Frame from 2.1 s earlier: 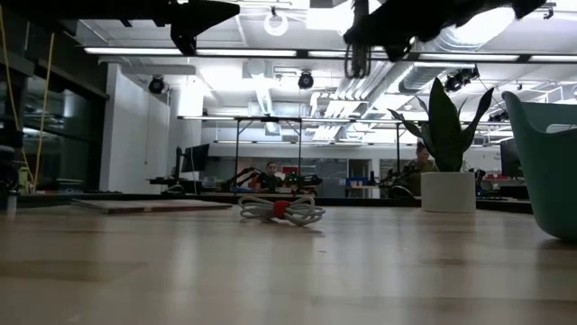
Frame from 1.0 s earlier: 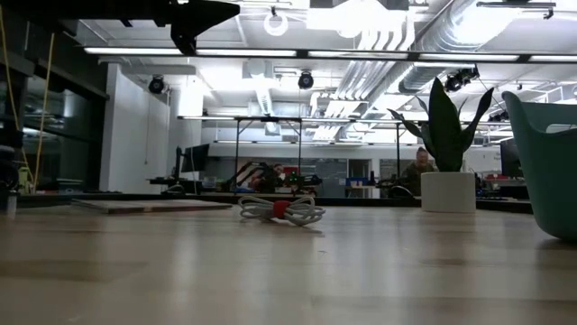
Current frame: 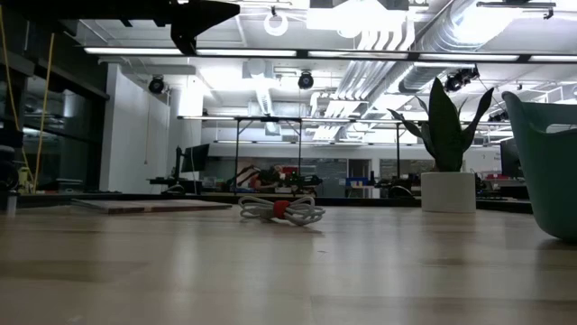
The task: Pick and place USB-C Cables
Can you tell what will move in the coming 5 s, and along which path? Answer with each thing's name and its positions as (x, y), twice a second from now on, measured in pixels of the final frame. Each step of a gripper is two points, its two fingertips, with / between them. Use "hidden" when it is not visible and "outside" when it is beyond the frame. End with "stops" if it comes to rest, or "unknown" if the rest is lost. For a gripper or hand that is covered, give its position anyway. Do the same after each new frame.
robot's left gripper: outside outside outside outside outside outside outside outside (242, 1)/outside (242, 3)/outside (244, 19)/outside
robot's right gripper: outside outside outside outside outside outside/(482, 11) (387, 32)/(389, 32) (320, 64)/(323, 70) (315, 9)/(313, 28) (314, 20)/(313, 35) (314, 21)/(313, 35)

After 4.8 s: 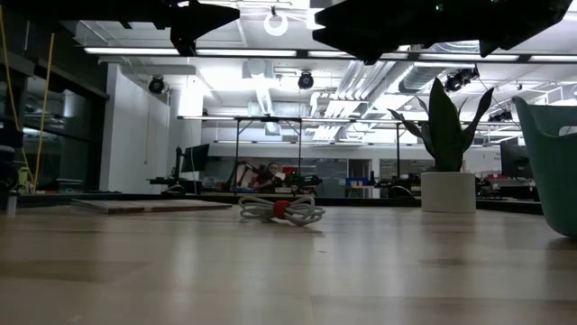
white cable with red strap: (281, 210) (281, 210) (279, 210) (276, 210) (268, 198) (260, 158) (262, 62) (271, 53) (272, 52) (281, 50) (284, 50)
robot's left gripper: (242, 3)/outside (261, 88)/(257, 74) (287, 172)/(277, 171) (281, 201)/(268, 200) (267, 207)/(258, 211) (253, 153)/(253, 153) (268, 63)/(268, 63) (279, 51)/(279, 51) (279, 45)/(279, 45) (290, 50)/(290, 50) (293, 46)/(293, 46)
robot's right gripper: (314, 20)/(314, 35) (321, 2)/(318, 19) outside/(331, 2) outside/(331, 7) outside/(331, 11) outside/(332, 17) (322, 20)/(321, 40) (302, 15)/(304, 37) (283, 25)/(291, 50) (279, 18)/(288, 44) (282, 27)/(287, 41)

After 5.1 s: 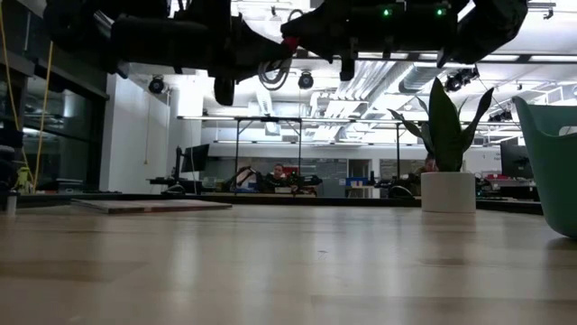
white cable with red strap: (284, 50) (298, 63) (345, 52) (382, 42) (393, 49) (393, 45) (392, 42) (392, 39) (392, 37) (397, 22) hidden
robot's left gripper: (293, 47)/(293, 46) (278, 58)/(281, 46) (247, 35)/(245, 16) (223, 21)/outside (223, 20)/outside (222, 16)/outside (222, 14)/outside (222, 13)/outside (222, 11)/outside (222, 6)/outside (222, 4)/outside
robot's right gripper: (283, 31)/(285, 36) (292, 43)/(292, 44) (334, 30)/(334, 30) (368, 19)/(368, 20) (374, 26)/(374, 26) (373, 19)/(373, 20) (373, 12)/(373, 13) (374, 13)/(374, 13) (374, 7)/(374, 7) outside outside

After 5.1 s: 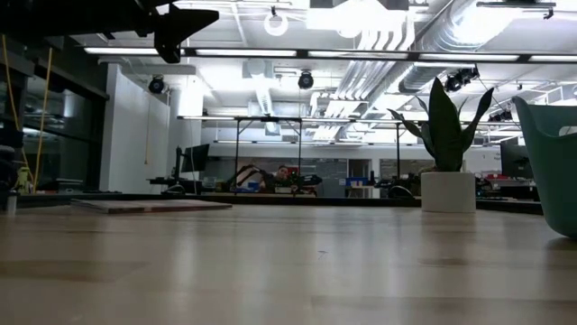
robot's right gripper: outside outside outside outside outside outside outside outside (437, 36)/(436, 46) (372, 13)/(364, 36) (371, 21)/(364, 35)

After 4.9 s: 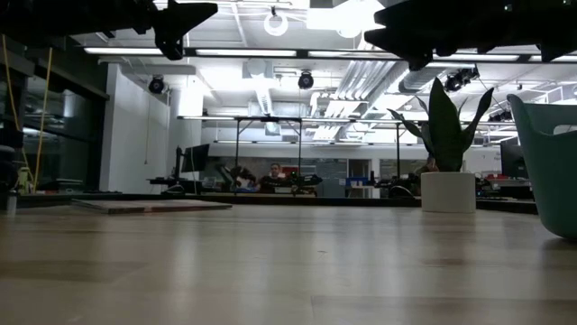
dark purple bundled cable: hidden hidden hidden hidden hidden hidden hidden hidden hidden (247, 50) (255, 38)
robot's left gripper: outside (220, 6)/outside (220, 11)/outside outside outside outside outside outside (132, 28)/(132, 28) (262, 41)/(262, 41) (268, 22)/(268, 22)
robot's right gripper: (371, 19)/(364, 36) (371, 18)/(364, 34) (369, 23)/(363, 37) (369, 22)/(363, 37) (369, 28)/(363, 42) (370, 35)/(364, 48) (370, 40)/(364, 53) (371, 44)/(365, 56) (370, 35)/(364, 50) (366, 29)/(361, 46) (353, 31)/(350, 56)

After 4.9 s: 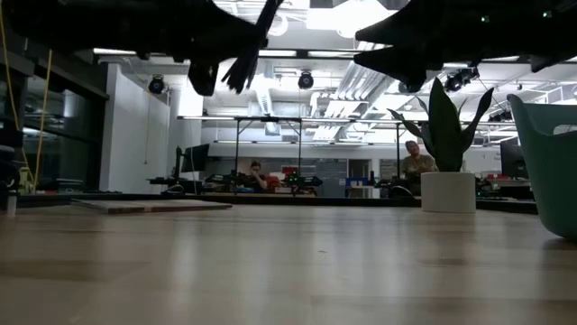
dark purple bundled cable: (255, 40) (256, 31) (262, 23) (271, 23) (279, 27) (333, 28) (407, 15) hidden hidden hidden hidden
robot's left gripper: (267, 29)/(267, 29) (269, 19)/(269, 19) (273, 0)/(273, 0) (297, 13)/(297, 13) (294, 13)/(294, 12) (273, 19)/outside outside (202, 4)/outside stops
robot's right gripper: (355, 38)/(354, 58) (300, 14)/(304, 44) outside/(285, 21) outside/(279, 12) outside/(276, 6) (297, 19)/(297, 20) outside outside outside outside outside

